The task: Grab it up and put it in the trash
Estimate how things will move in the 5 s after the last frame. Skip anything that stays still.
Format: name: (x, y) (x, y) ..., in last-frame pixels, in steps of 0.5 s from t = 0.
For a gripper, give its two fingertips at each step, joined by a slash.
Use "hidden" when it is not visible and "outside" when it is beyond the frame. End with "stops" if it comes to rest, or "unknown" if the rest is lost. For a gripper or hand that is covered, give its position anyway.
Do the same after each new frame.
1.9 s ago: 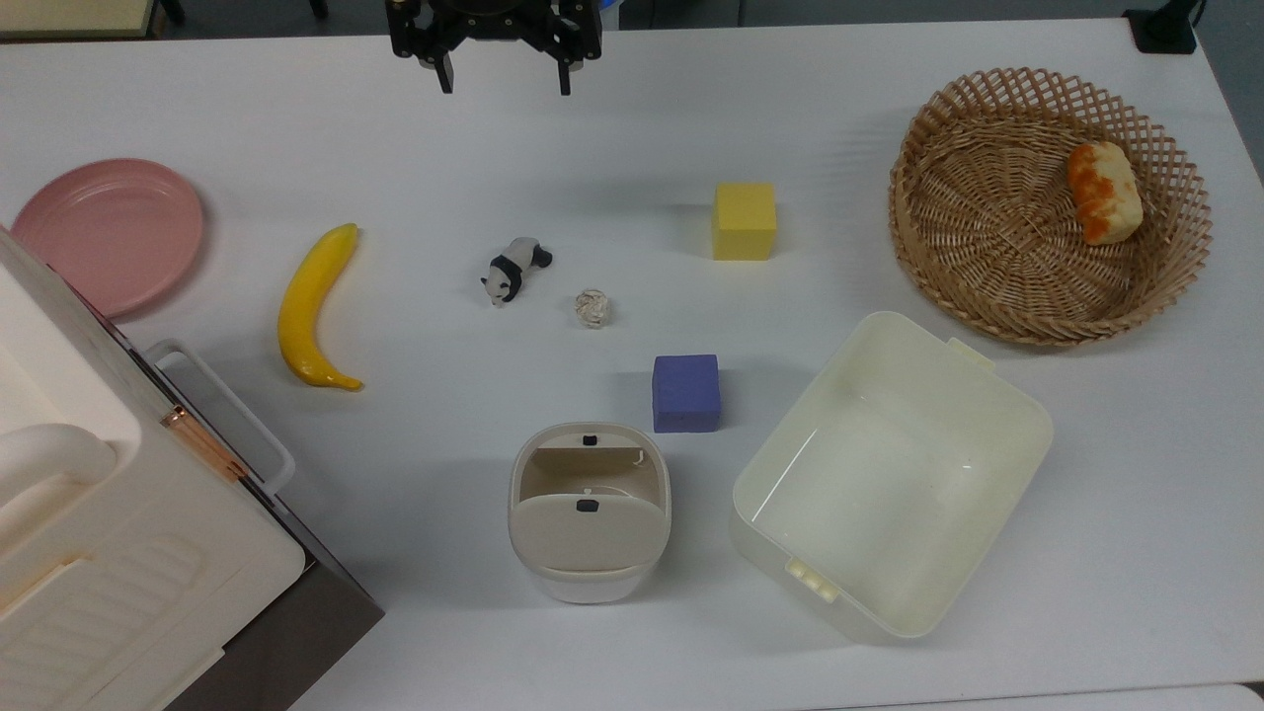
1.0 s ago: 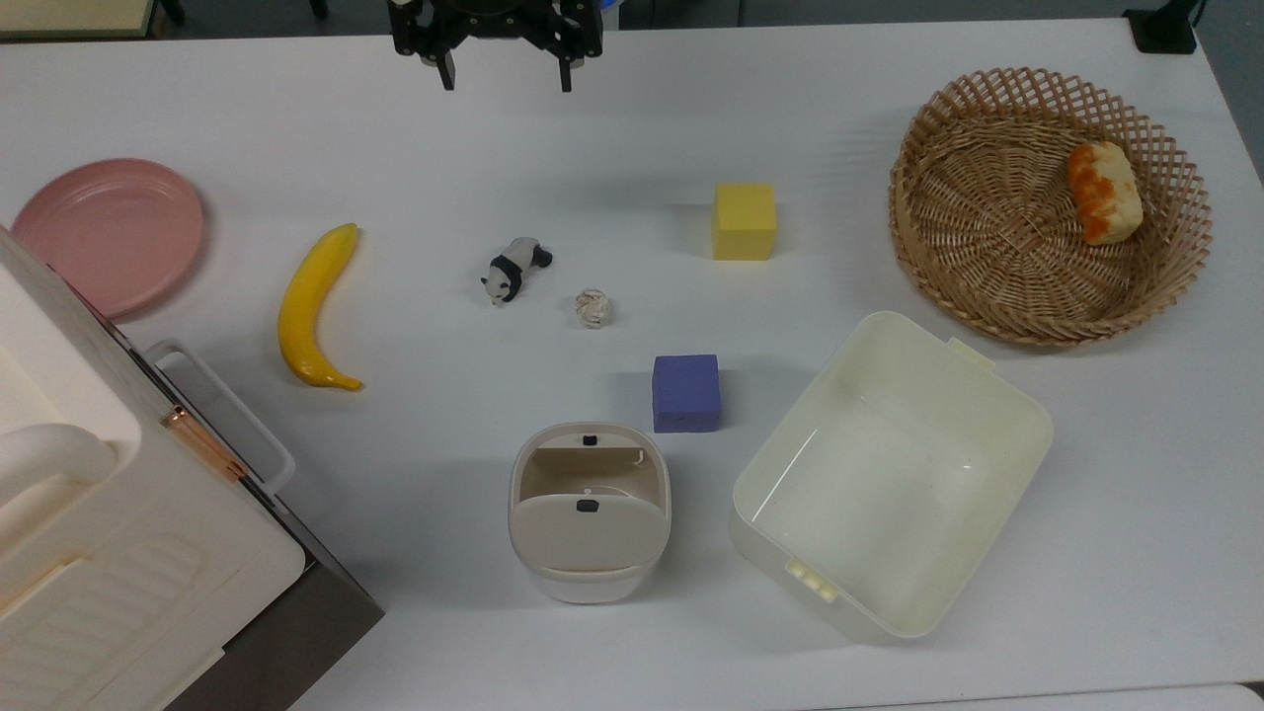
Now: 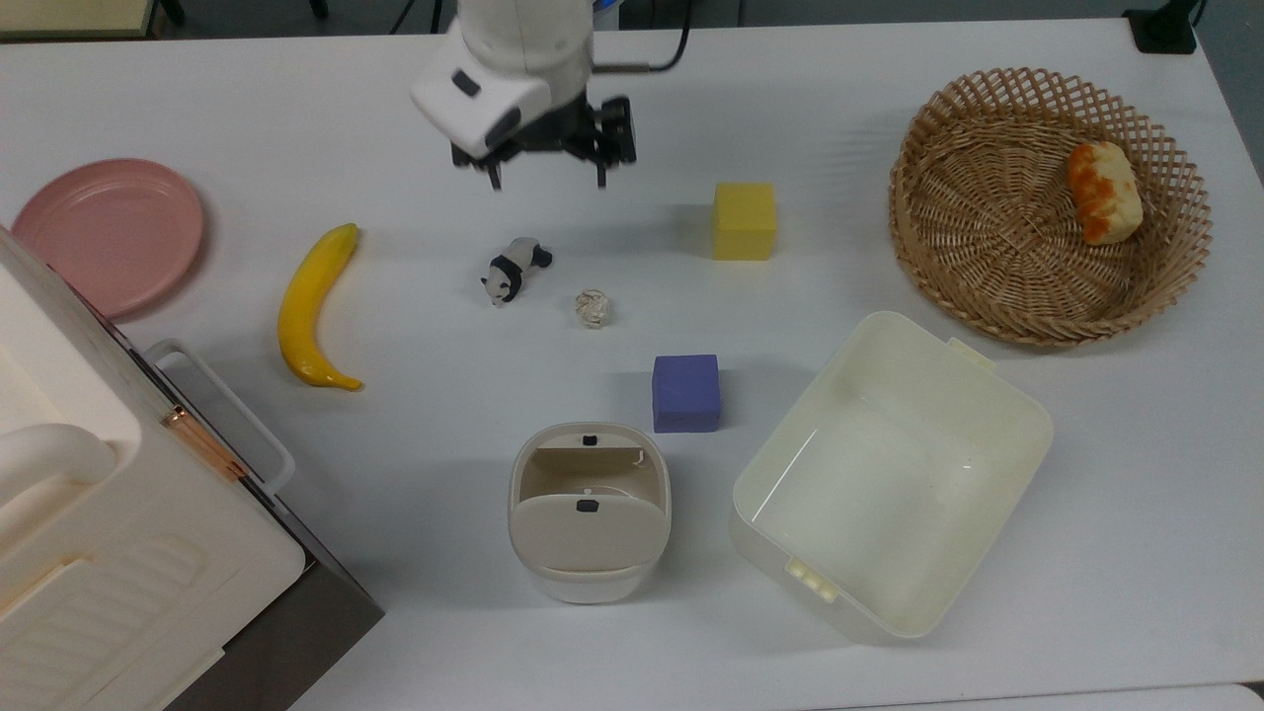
gripper: (505, 181)/(599, 178) (566, 271)/(641, 265) (581, 296)/(633, 291) (589, 298)/(624, 293) (590, 298)/(620, 293) (585, 293)/(615, 289) (581, 298)/(618, 292) (584, 304)/(617, 299) (594, 305)/(609, 303) (596, 310)/(609, 308) (590, 280)/(606, 278)

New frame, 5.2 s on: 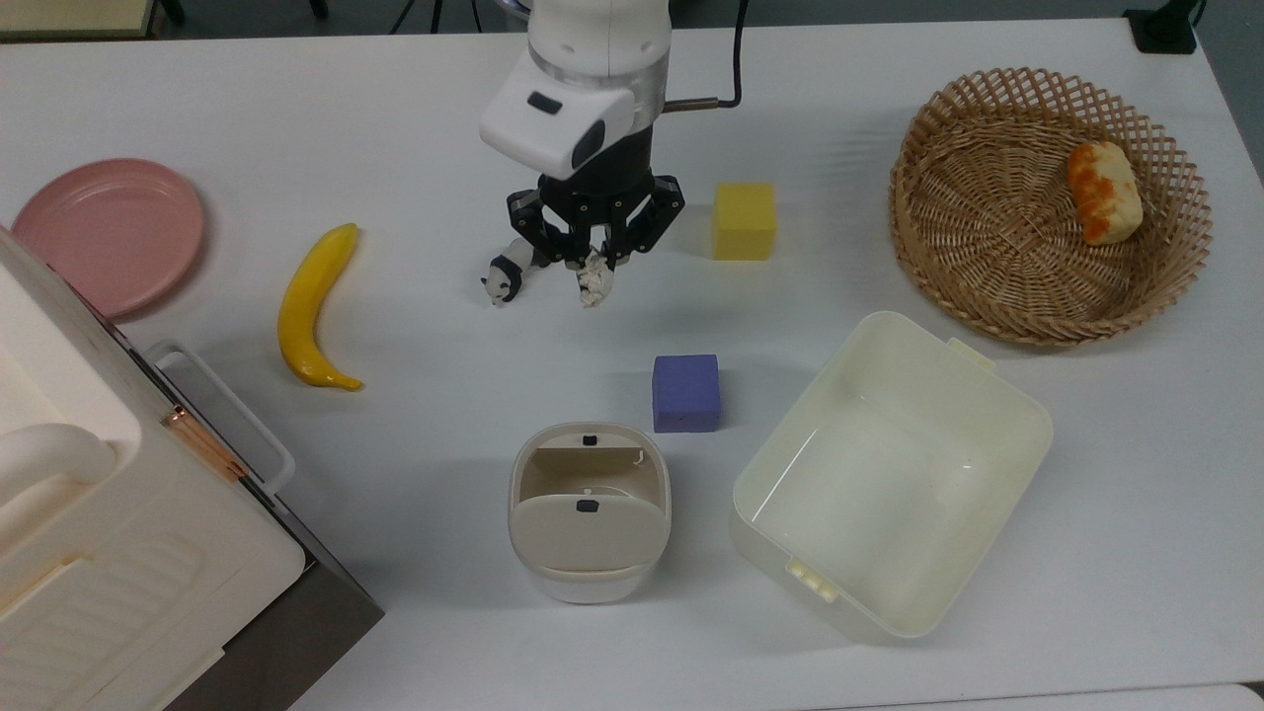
crumpled white paper ball: (594, 278) (609, 366) (603, 439) (604, 496) stops
gripper: (587, 283)/(603, 281) (600, 373)/(619, 372) (595, 443)/(614, 442) (558, 440)/(641, 437) (553, 439)/(641, 436) (544, 409)/(642, 410) (520, 230)/(629, 237) (510, 144)/(617, 152) (491, 113)/(597, 122) (477, 121)/(581, 132) (444, 94)/(549, 106)

